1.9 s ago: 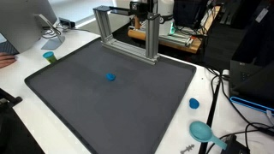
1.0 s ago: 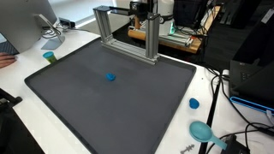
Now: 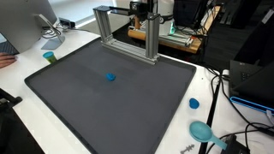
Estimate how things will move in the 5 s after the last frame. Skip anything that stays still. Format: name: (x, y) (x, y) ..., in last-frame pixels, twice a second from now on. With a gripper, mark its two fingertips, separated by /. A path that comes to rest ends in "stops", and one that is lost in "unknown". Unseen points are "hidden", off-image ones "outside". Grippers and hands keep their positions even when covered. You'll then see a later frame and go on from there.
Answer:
gripper: outside outside outside outside outside outside/(143, 3) (128, 3)/(141, 7) (126, 4)/(140, 7) (127, 5)/(140, 8) (127, 5)/(141, 8) (129, 5)/(143, 8)

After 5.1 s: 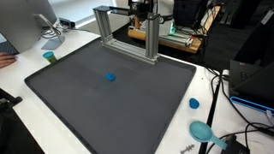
wooden roller with black grip block: (138, 22) (138, 22) (138, 22) (138, 21) (137, 21) (135, 21) (126, 25) (115, 37) (113, 45) (111, 51) (109, 56)
gripper: (130, 5)/(143, 9) (132, 7)/(140, 10) (131, 6)/(142, 9) (133, 7)/(142, 9) (133, 7)/(140, 9) (130, 6)/(138, 8) (122, 7)/(129, 9) (108, 25)/(115, 28) (107, 29)/(114, 32) (103, 36)/(108, 39) (104, 42)/(109, 46)

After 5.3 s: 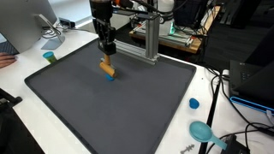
wooden roller with black grip block: (107, 59) (107, 59) (106, 59) (107, 60) (107, 61) (109, 62) (111, 62) (109, 60) (108, 62) (106, 65) (103, 68)
gripper: (103, 45)/(108, 49) (104, 47)/(109, 51) (104, 47)/(110, 51) (101, 42)/(106, 46) (103, 46)/(107, 50) (106, 49)/(110, 53) (107, 49)/(112, 54) (104, 44)/(109, 49) (105, 48)/(109, 52) (103, 51)/(107, 55) (99, 54)/(103, 58)

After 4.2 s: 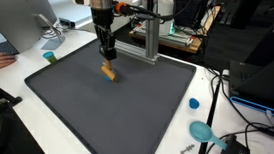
wooden roller with black grip block: (108, 64) (105, 66) (103, 67) (103, 67) (104, 66) (106, 65) stops
gripper: (105, 50)/(109, 54) (102, 52)/(106, 56) (99, 54)/(103, 58) (99, 53)/(103, 57) (100, 52)/(104, 56) (102, 51)/(105, 56) stops

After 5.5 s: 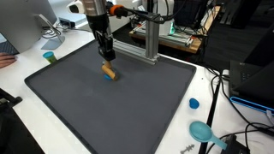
wooden roller with black grip block: (108, 63) (108, 60) (108, 56) (108, 56) (108, 64) (107, 66) (105, 66) (103, 66) (101, 67) (102, 57) (105, 46)
gripper: (104, 51)/(108, 55) (106, 50)/(111, 54) (105, 47)/(110, 50) (102, 42)/(107, 45) (103, 51)/(107, 56) (102, 52)/(106, 56) (102, 53)/(105, 57) (101, 54)/(103, 58) (99, 55)/(101, 59) (89, 35)/(94, 38) (102, 31)/(111, 34)

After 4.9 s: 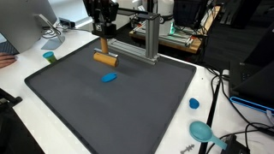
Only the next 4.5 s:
wooden roller with black grip block: (105, 45) (106, 49) (107, 53) (107, 54) (106, 54) (106, 55) (107, 58) (106, 58) (105, 59) (102, 62)
gripper: (99, 30)/(107, 32) (103, 38)/(112, 41) (100, 41)/(110, 43) (91, 37)/(102, 36) (96, 44)/(105, 41) (99, 48)/(108, 44) (99, 52)/(107, 49) (98, 52)/(106, 48) (97, 52)/(106, 49) (94, 54)/(103, 51)

